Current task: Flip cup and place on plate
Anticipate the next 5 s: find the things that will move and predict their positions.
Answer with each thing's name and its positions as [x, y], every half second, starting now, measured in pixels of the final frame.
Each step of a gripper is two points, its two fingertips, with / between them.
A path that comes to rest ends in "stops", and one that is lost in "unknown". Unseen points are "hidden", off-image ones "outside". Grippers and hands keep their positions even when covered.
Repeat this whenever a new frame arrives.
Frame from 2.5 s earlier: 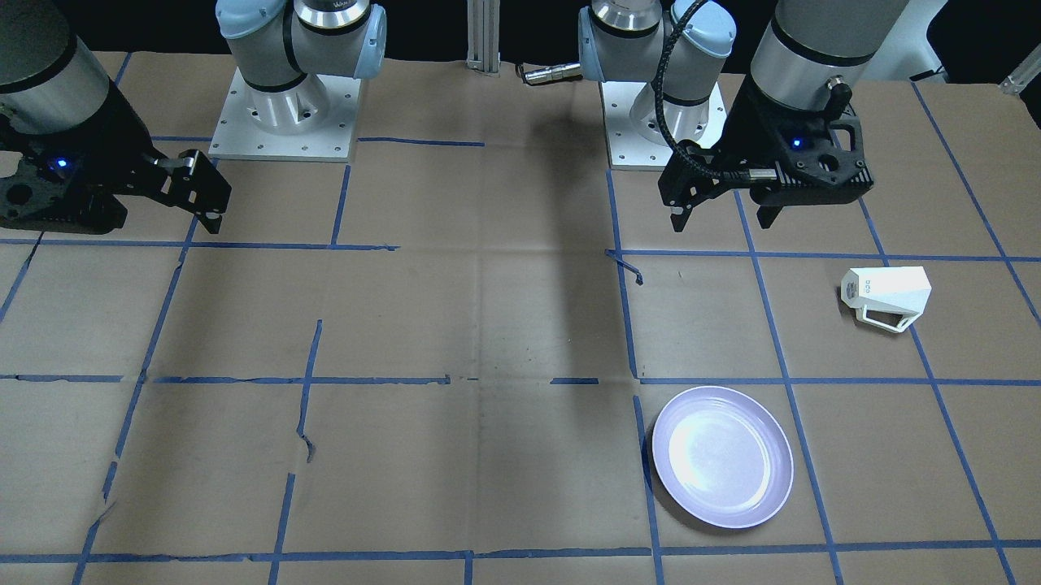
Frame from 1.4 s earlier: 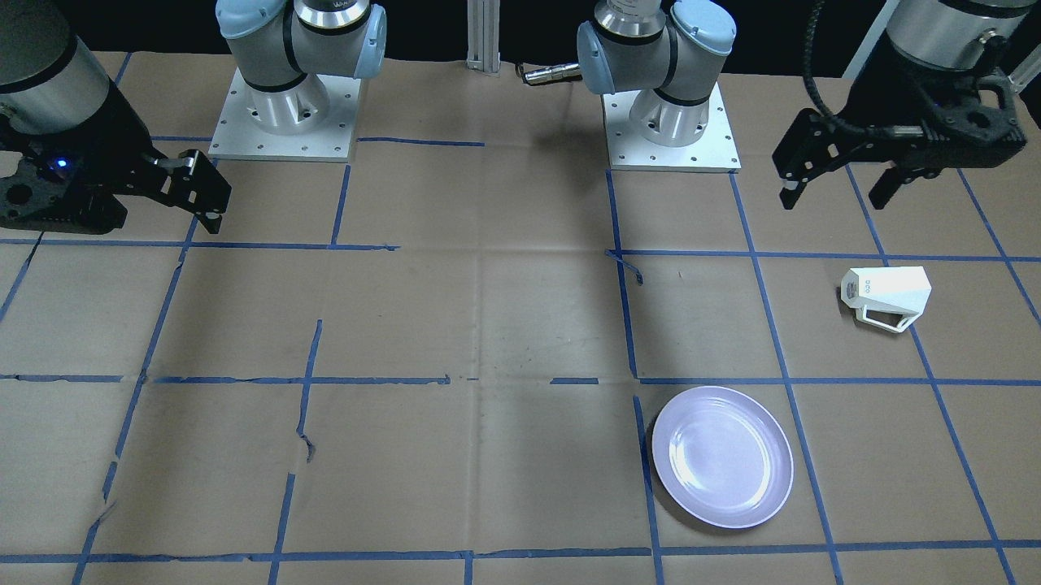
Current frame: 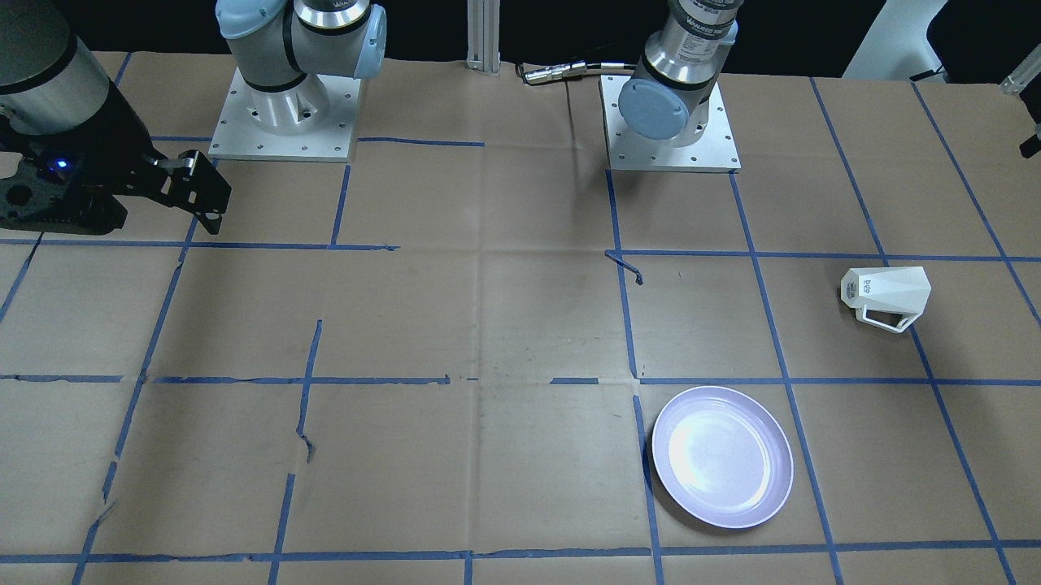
white faceted cup: [887, 294] [887, 294] [887, 294] [885, 295] [882, 295] [880, 296] [891, 302] [870, 330] [838, 362] [796, 400] [753, 438]
robot's left gripper: outside/[1024, 156] [1037, 208]/[1001, 172] [980, 255]/[964, 218] [935, 297]/[928, 263] [919, 300]/[914, 273] [913, 288]/[913, 285] [928, 278]/[928, 277] [903, 293]/[901, 291] [825, 368]/[823, 366] [757, 412]/[754, 411] [727, 416]/[724, 414]

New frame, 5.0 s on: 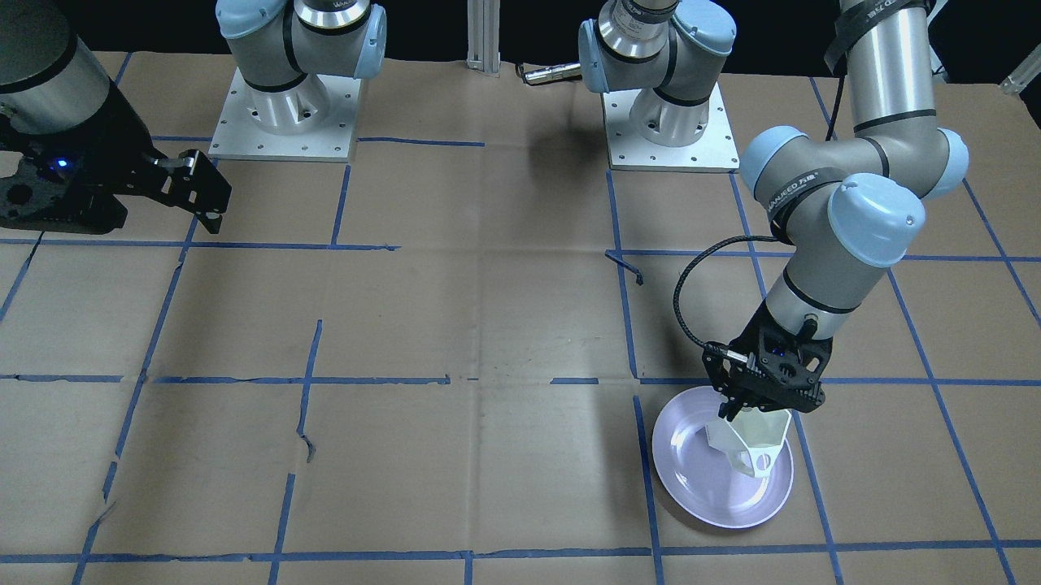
white faceted cup: [751, 439] [745, 441] [739, 443] [736, 438] [732, 430] stops
robot's left gripper: [726, 415]/[724, 414] [719, 414]/[716, 413] [715, 422]/[712, 421] [716, 422]/[705, 417] [745, 408]/[694, 392] [763, 327]/[689, 318] [767, 235]/[689, 235] [772, 211]/[694, 215] stops

